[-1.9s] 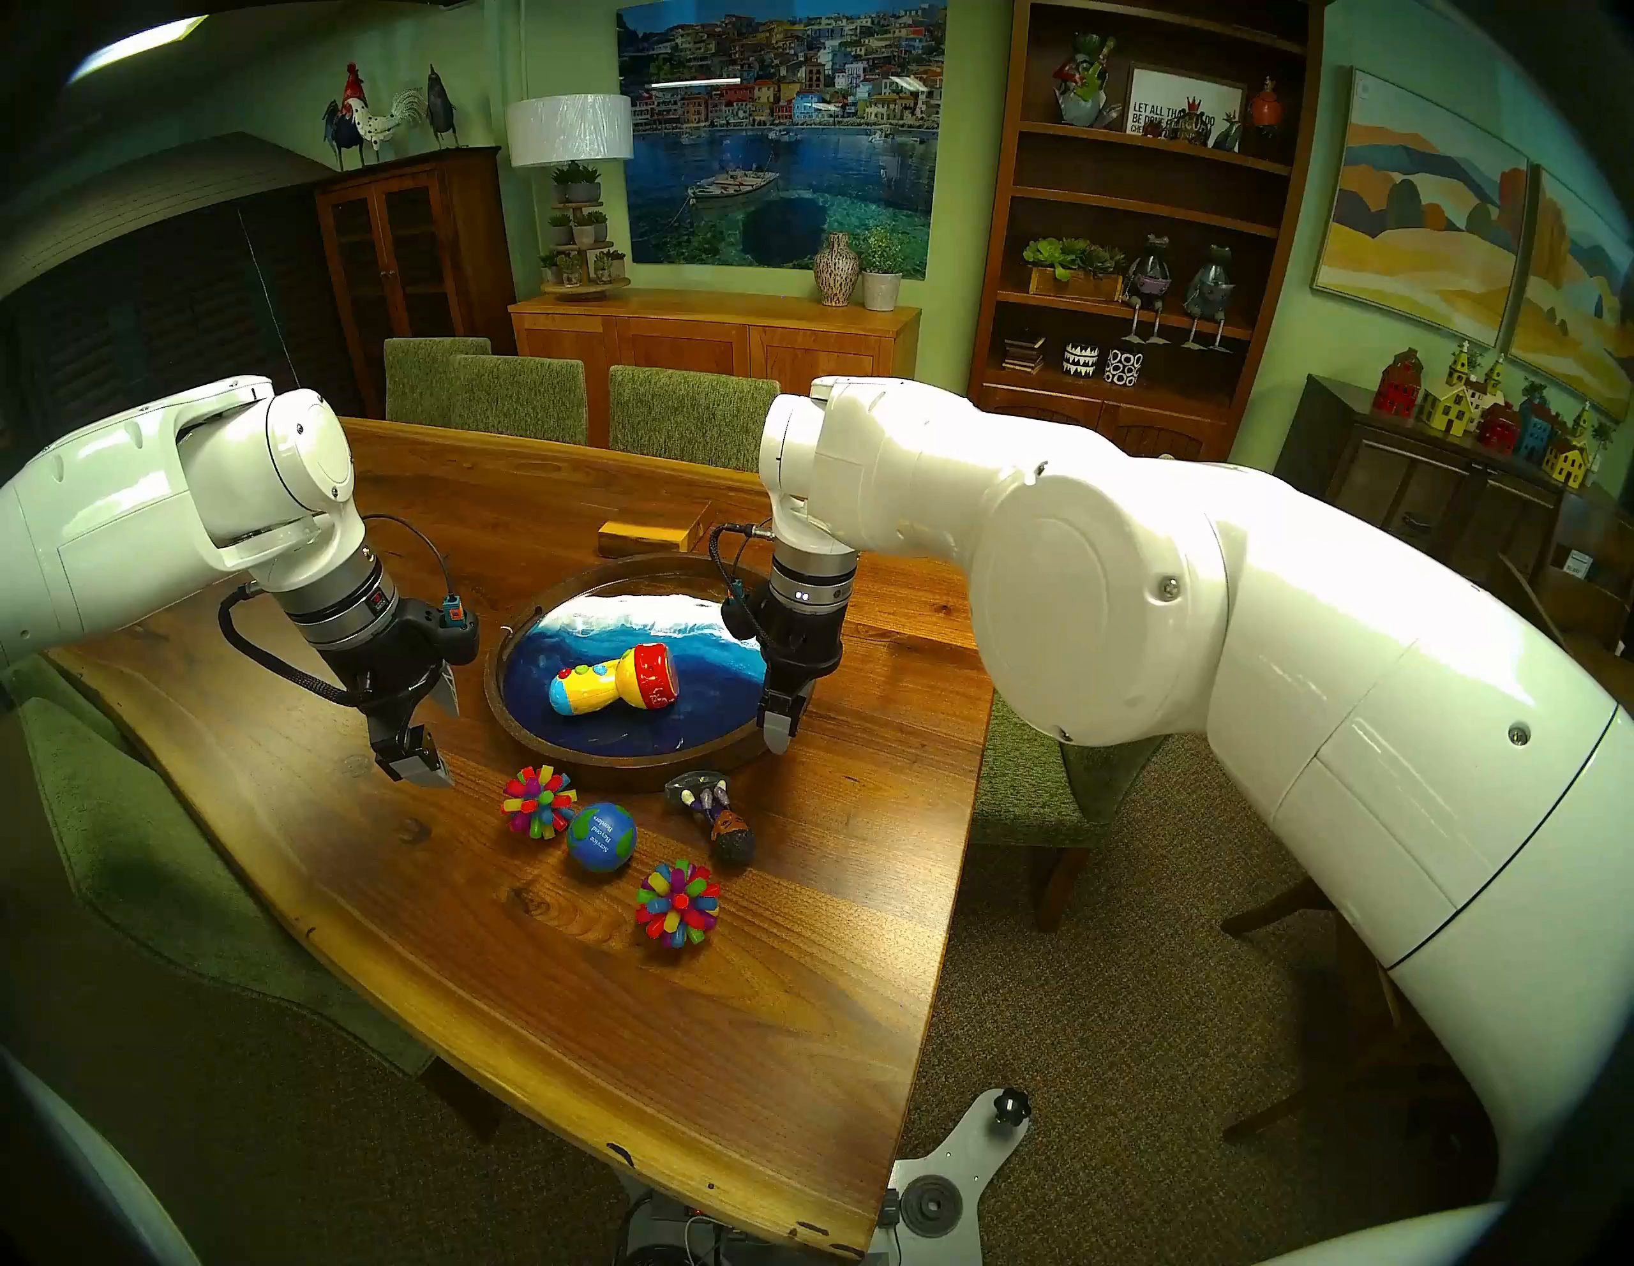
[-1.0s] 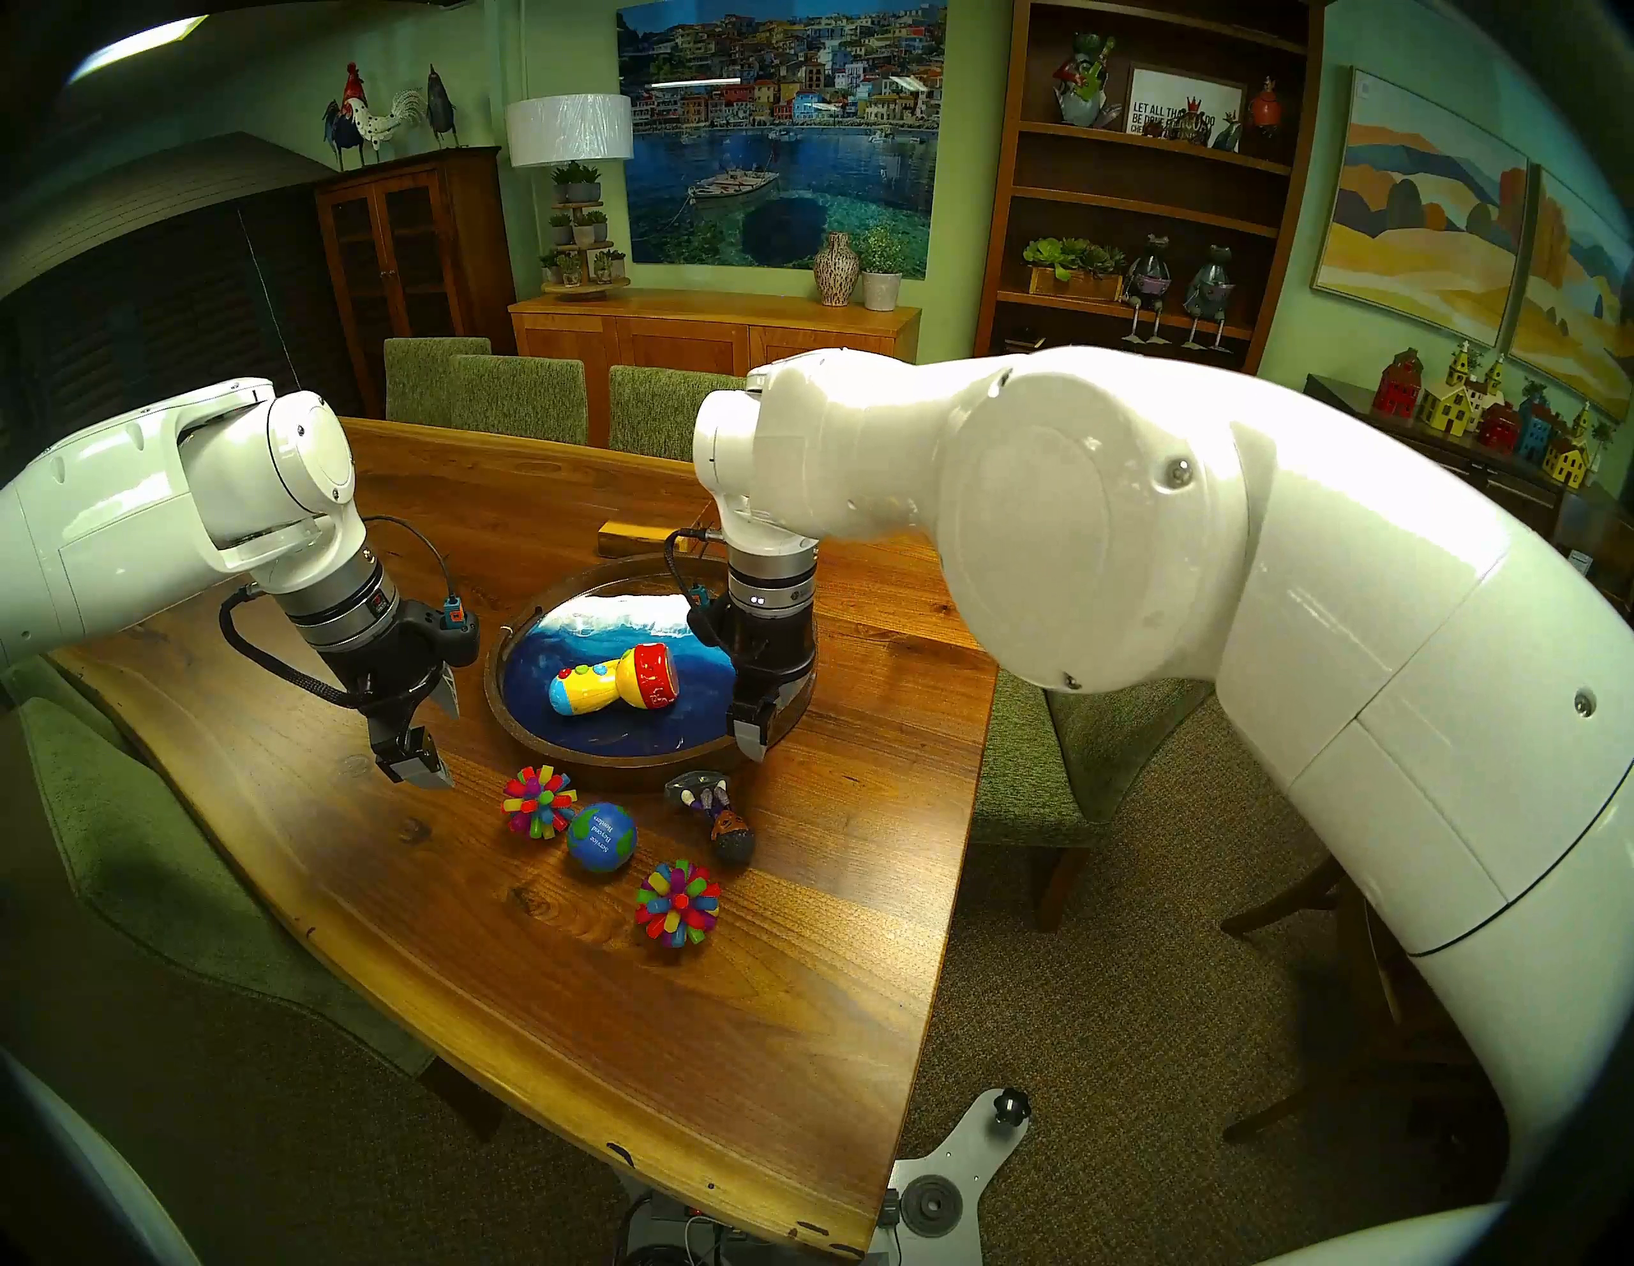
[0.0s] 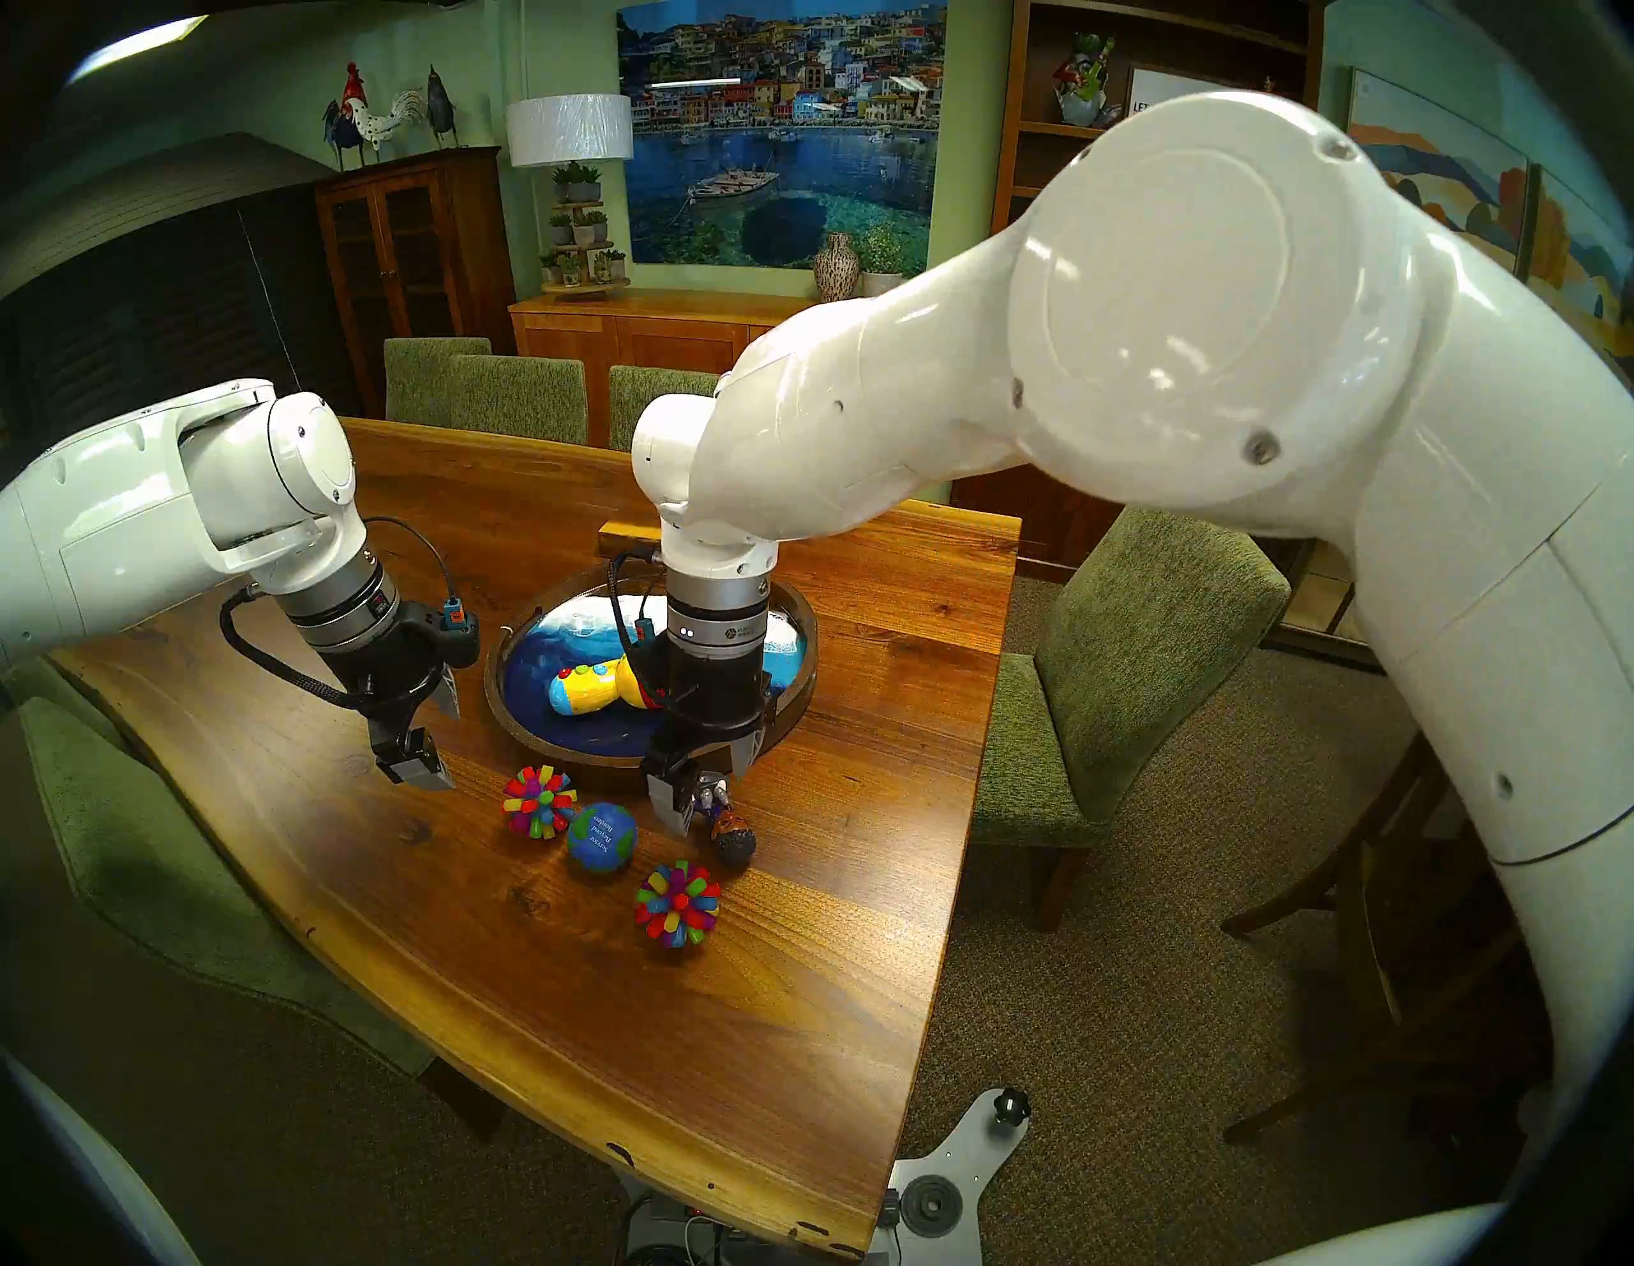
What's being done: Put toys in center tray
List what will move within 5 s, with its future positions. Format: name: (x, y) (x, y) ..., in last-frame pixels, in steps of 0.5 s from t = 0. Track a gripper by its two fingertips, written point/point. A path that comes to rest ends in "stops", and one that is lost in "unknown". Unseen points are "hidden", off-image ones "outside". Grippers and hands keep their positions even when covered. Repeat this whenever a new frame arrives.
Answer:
small dark action figure: (712, 817) (712, 817) (712, 817) (712, 817) (717, 813) (728, 802) (737, 763) (743, 679) (734, 678) (726, 677) (717, 676)
robot's right gripper: (738, 752)/(685, 801) (734, 754)/(680, 802) (741, 745)/(684, 790) (745, 755)/(688, 799) (744, 773)/(688, 816) (727, 796)/(717, 803) (742, 750)/(733, 757) (752, 665)/(743, 671) (742, 626)/(734, 633) (716, 652)/(709, 658) (718, 669)/(712, 676)

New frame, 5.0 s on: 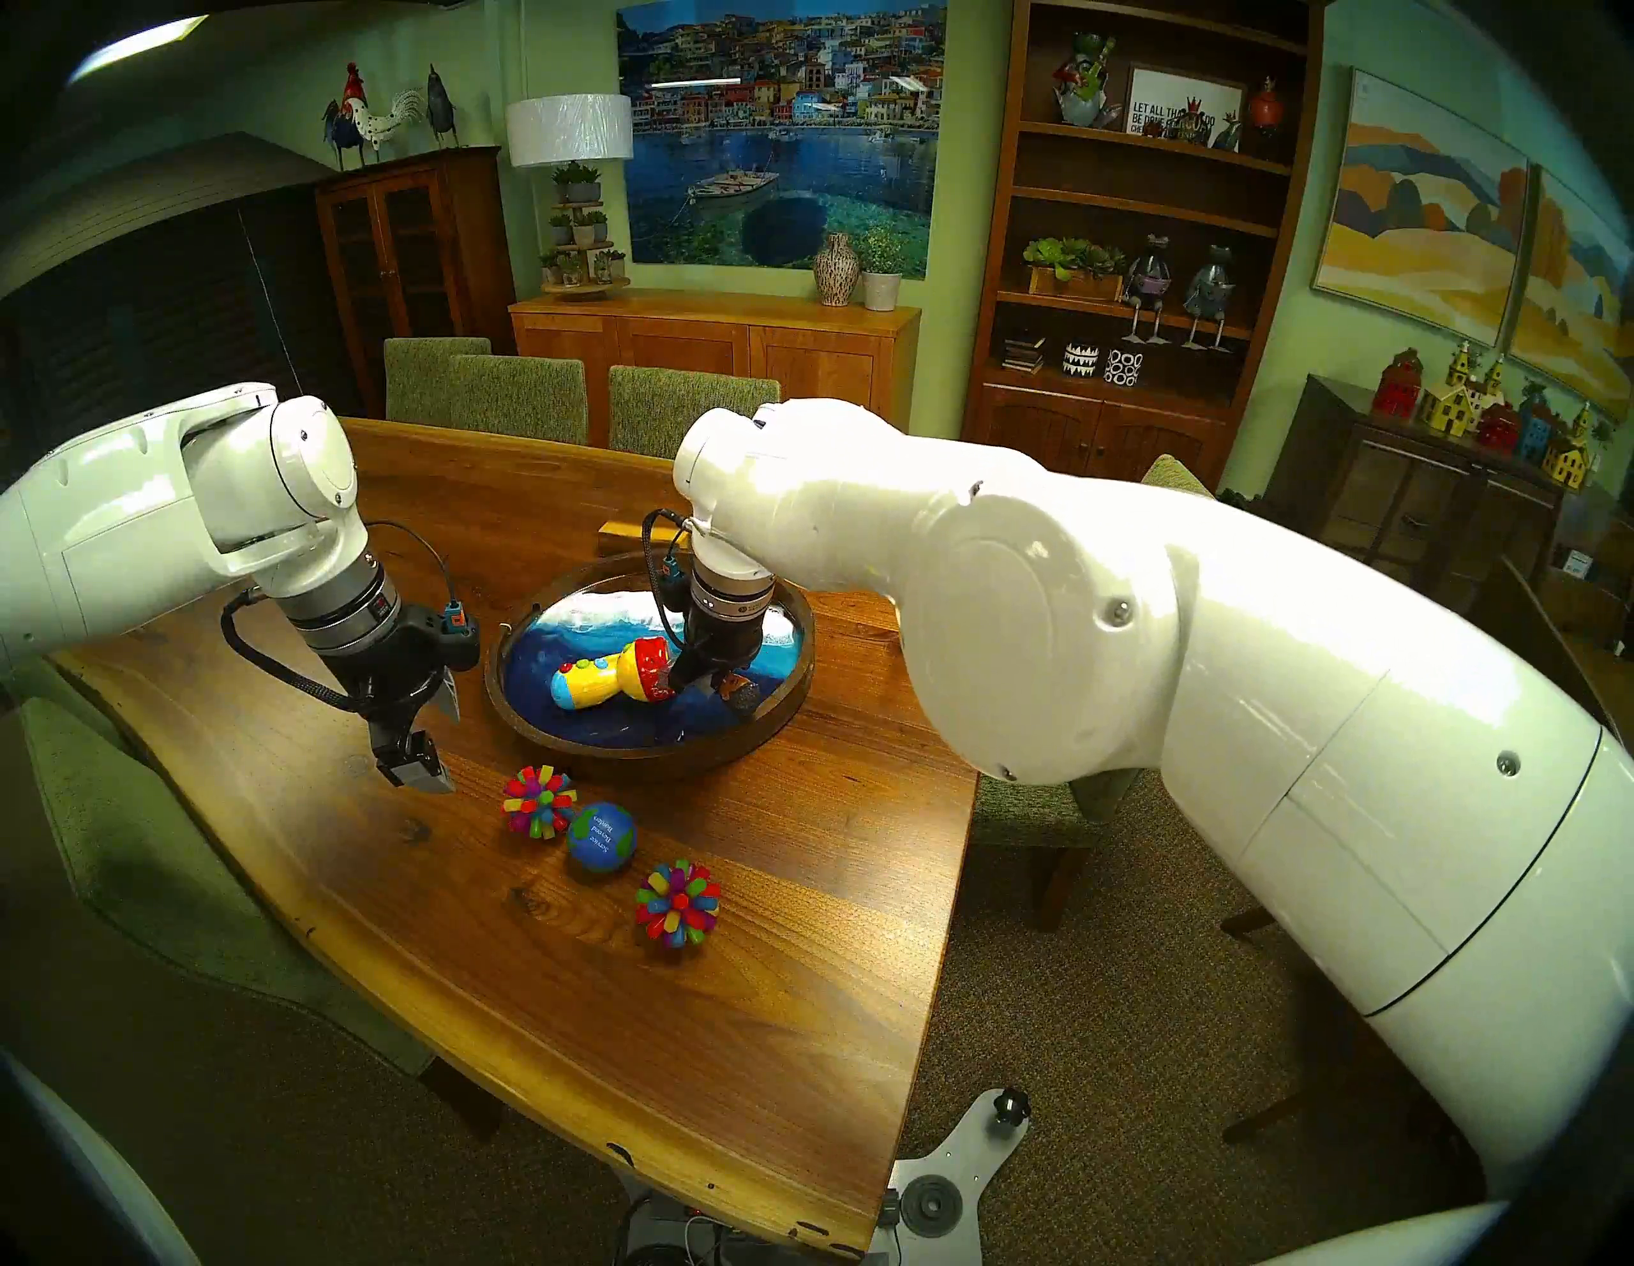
robot's right gripper: (718, 669)/(712, 676) (728, 661)/(722, 669) (727, 664)/(723, 673) (730, 666)/(728, 675) (737, 667)/(737, 676) (733, 671)/(734, 680) (722, 676)/(724, 686) (711, 646)/(725, 703) (713, 614)/(728, 672) (706, 628)/(718, 681) (695, 712)/(706, 760)

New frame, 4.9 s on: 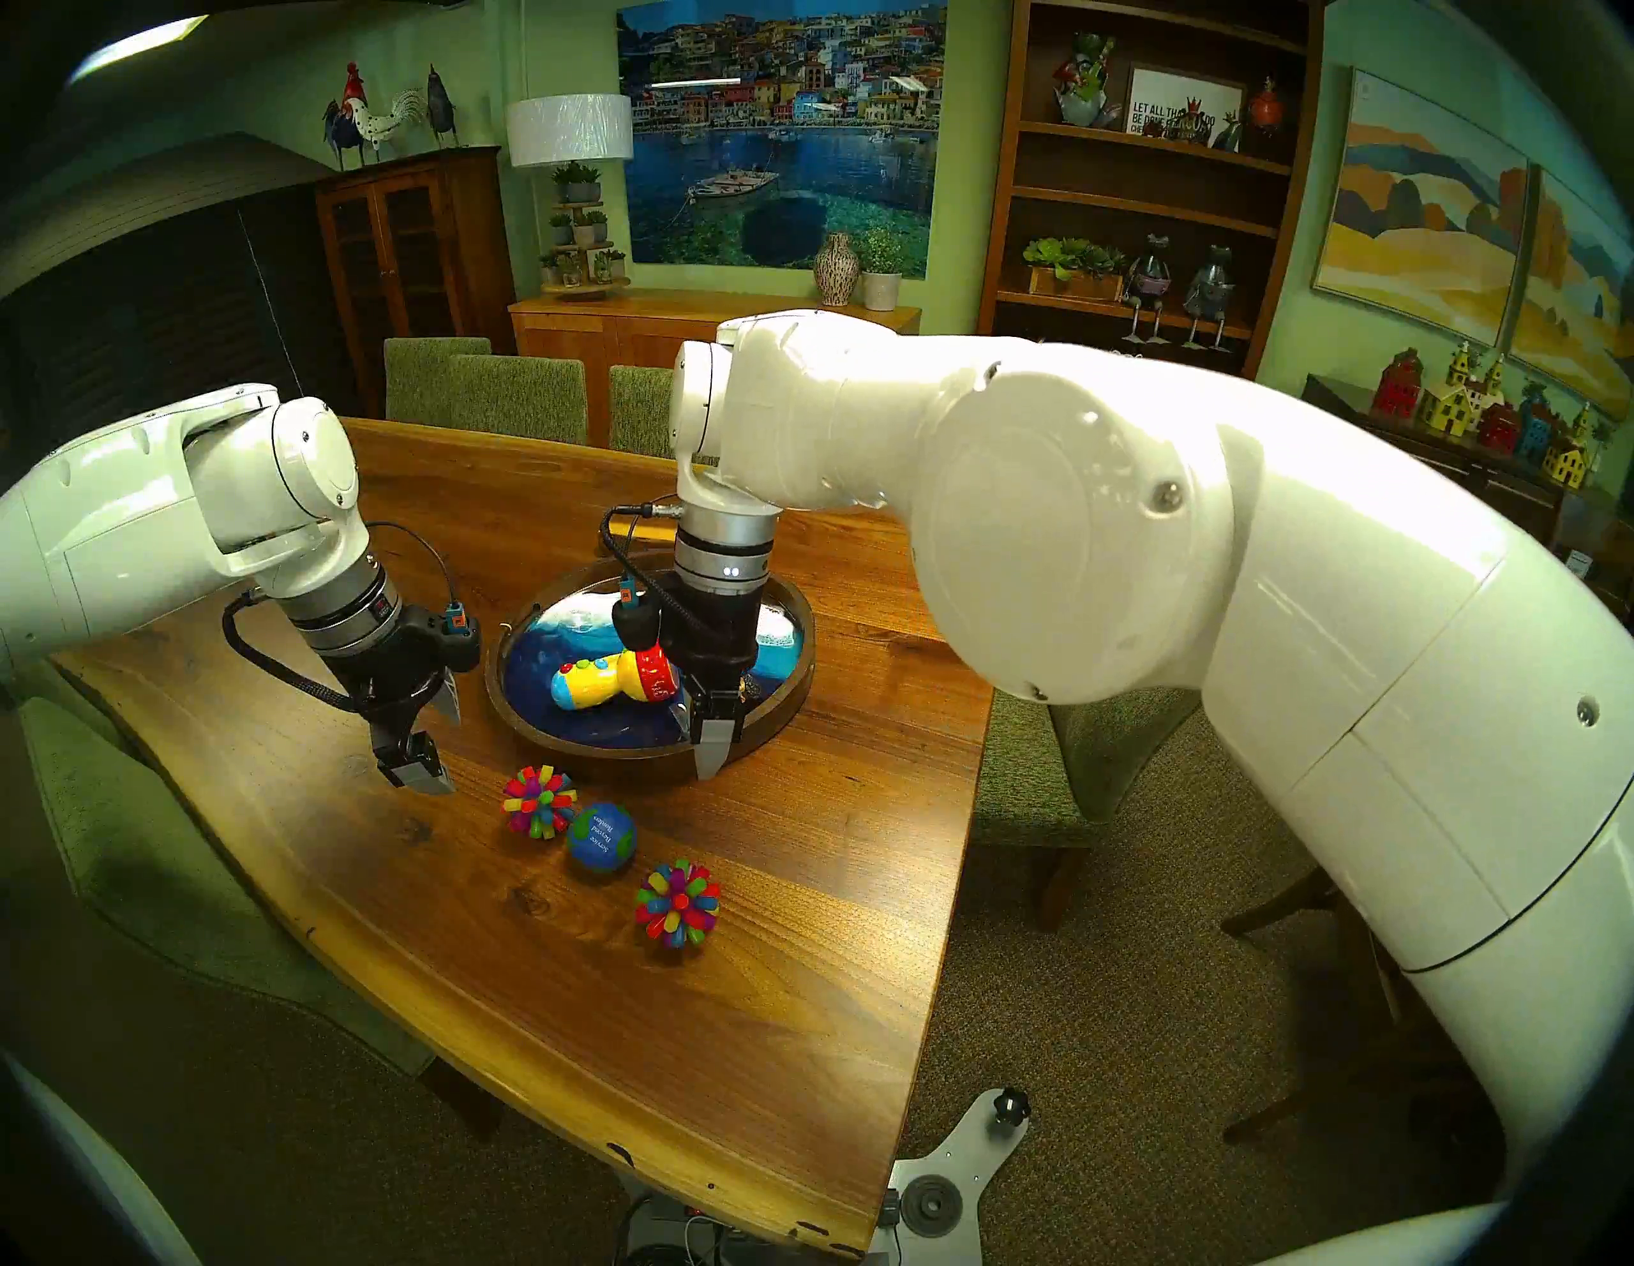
robot's right gripper: (697, 695)/(709, 743) (692, 756)/(702, 804) (703, 771)/(707, 829) (697, 788)/(697, 858) (689, 817)/(687, 896) (688, 801)/(679, 883) (681, 793)/(666, 875) (691, 793)/(677, 870) (679, 817)/(667, 893) (688, 827)/(676, 901) (687, 844)/(676, 918)

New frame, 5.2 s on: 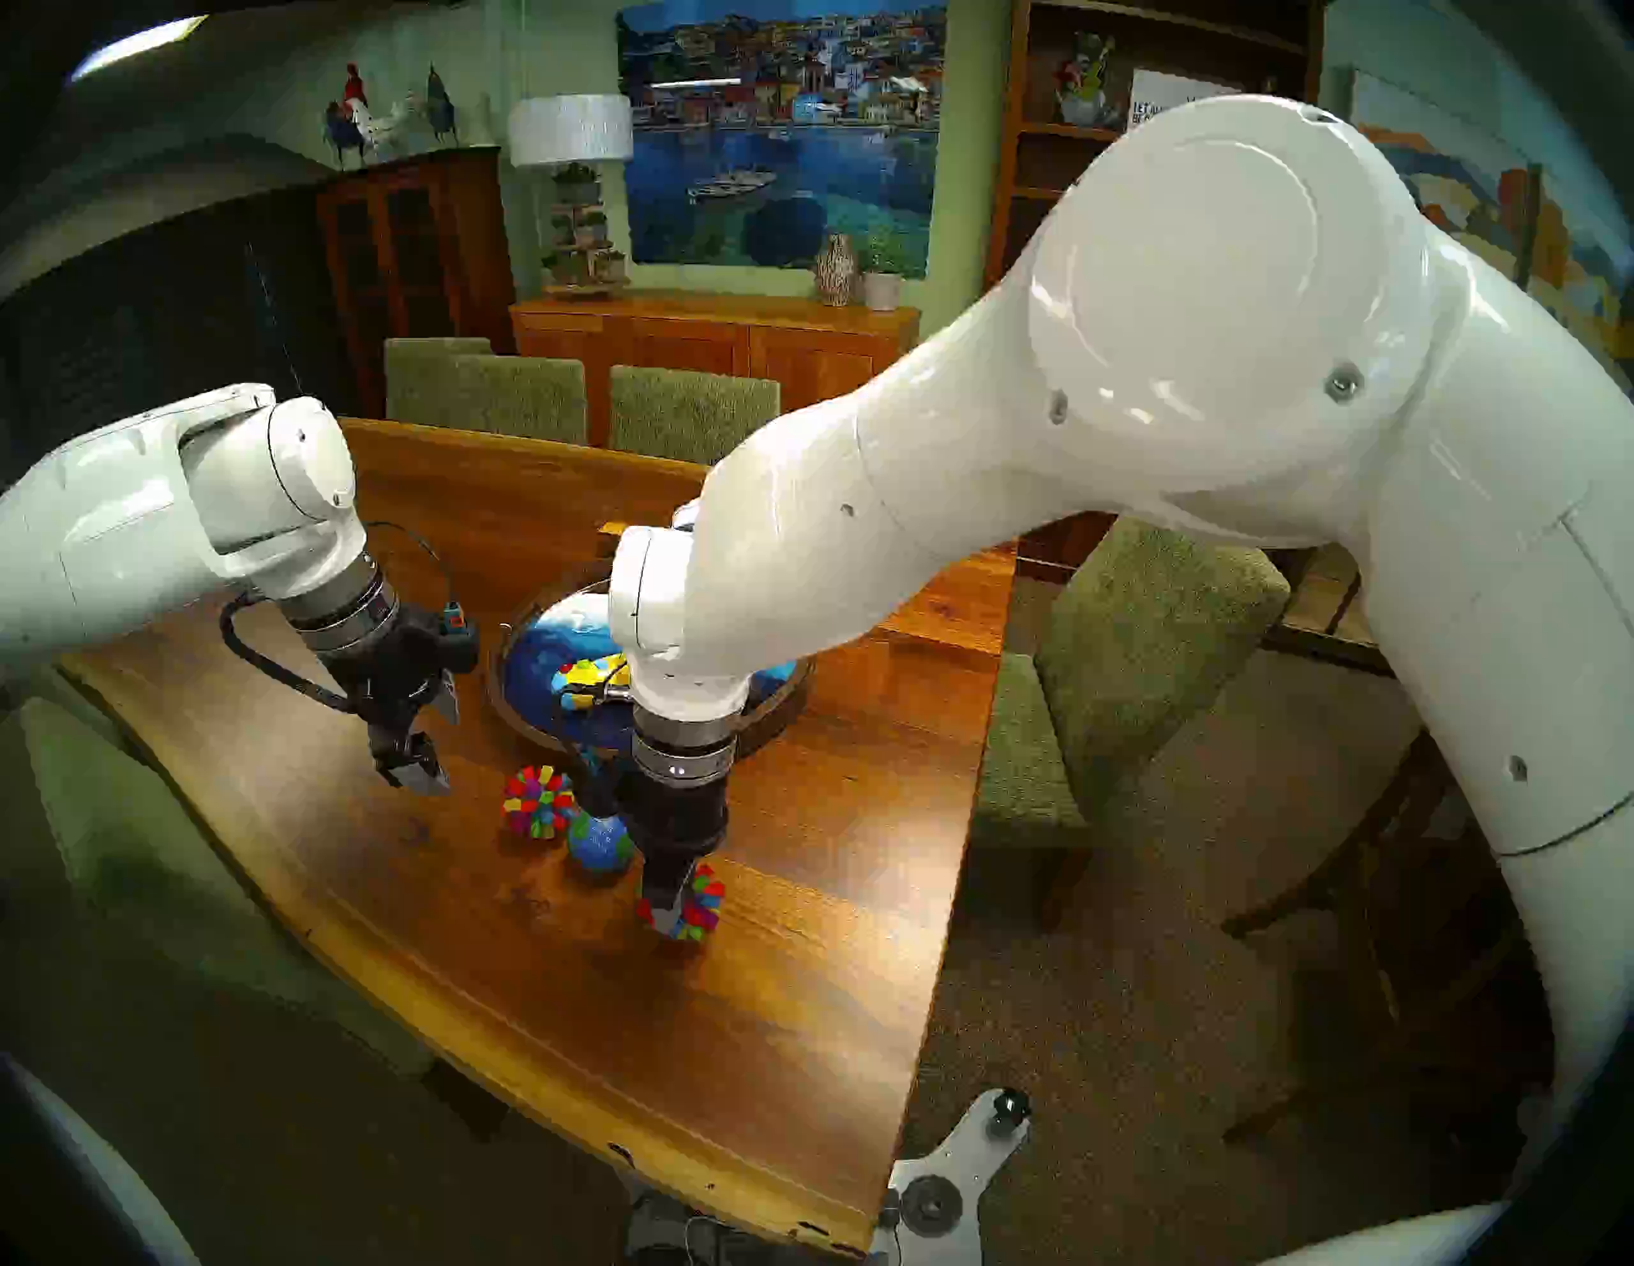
multicolored spiky ball: (679, 901) (723, 794) (713, 751) (704, 709) (694, 666) (730, 628) hidden (689, 582) (685, 590) (677, 598) (668, 605)
robot's left gripper: (441, 698)/(433, 765) (441, 699)/(433, 765) (441, 699)/(433, 766) (441, 701)/(433, 768) (441, 702)/(433, 768) (441, 701)/(433, 767) (441, 700)/(433, 766) (441, 699)/(433, 765) (441, 699)/(433, 765) (441, 698)/(434, 764) (468, 694)/(468, 759)
robot's right gripper: (682, 844)/(670, 903) (724, 738)/(718, 763) (716, 621)/(711, 638) (701, 620)/(695, 637) (706, 606)/(693, 645) (707, 582)/(687, 640) (734, 631)/(717, 686) (786, 661)/(771, 715) (818, 659)/(801, 713) stops

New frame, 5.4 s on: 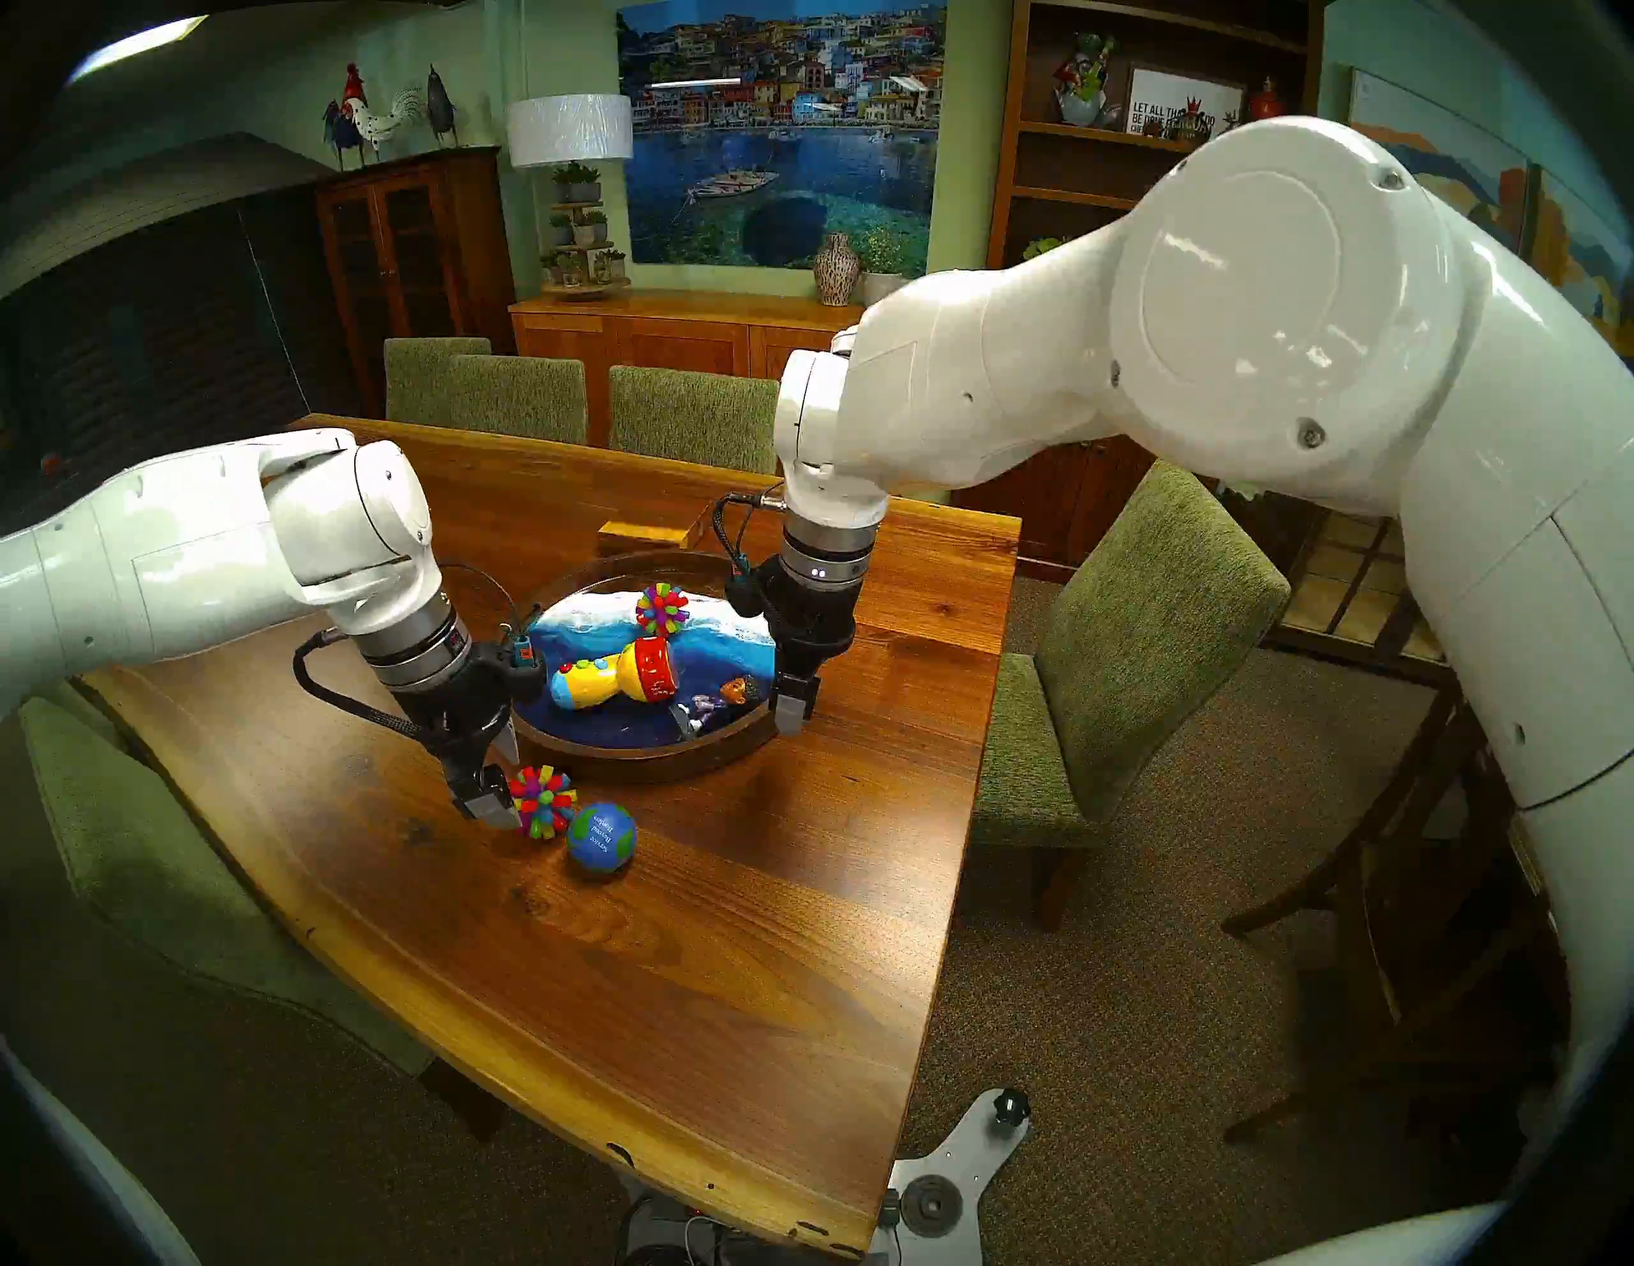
multicolored spiky ball: (539, 802) (534, 796) (526, 812) (513, 796) (544, 683) (571, 628) (596, 612) (621, 596) (633, 588) stops
robot's left gripper: (503, 738)/(504, 799) (523, 745)/(524, 805) (536, 767)/(536, 795) (521, 754)/(521, 765) (535, 646)/(537, 656) (576, 573)/(582, 587) (589, 564)/(603, 590) (600, 571)/(621, 614) (595, 624)/(597, 671) (583, 655)/(572, 710) (573, 721)/(548, 784)

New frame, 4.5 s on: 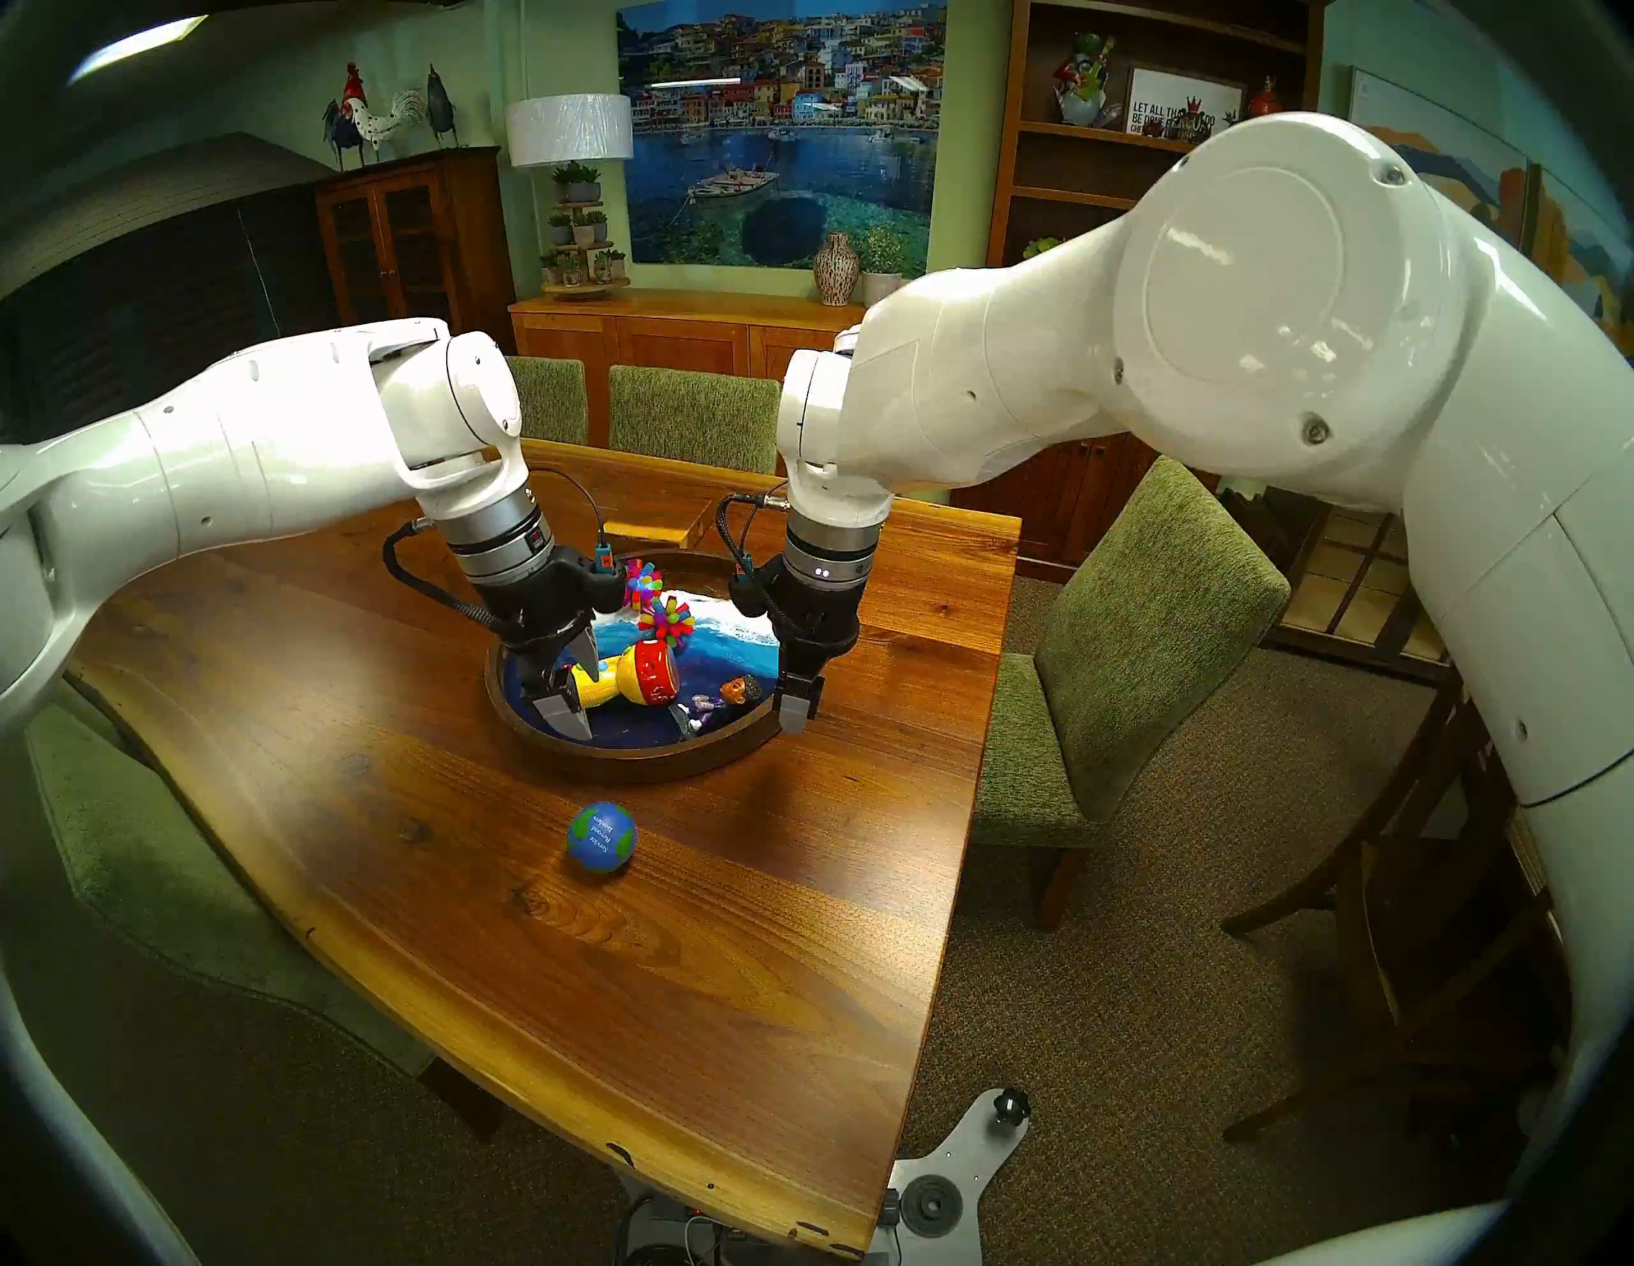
blue and green globe ball: (600, 837) (600, 837) (600, 837) (600, 837) (600, 837) (600, 837) (604, 836) (611, 800) (607, 709) stops
robot's left gripper: (583, 655)/(572, 710) (573, 721)/(548, 784) (552, 777)/(523, 851) (551, 768)/(536, 846) (577, 761)/(566, 830) (588, 773)/(576, 842) (583, 807)/(576, 847) (584, 807)/(583, 815) (578, 683)/(579, 690) (569, 680)/(571, 686) (576, 683)/(578, 702)

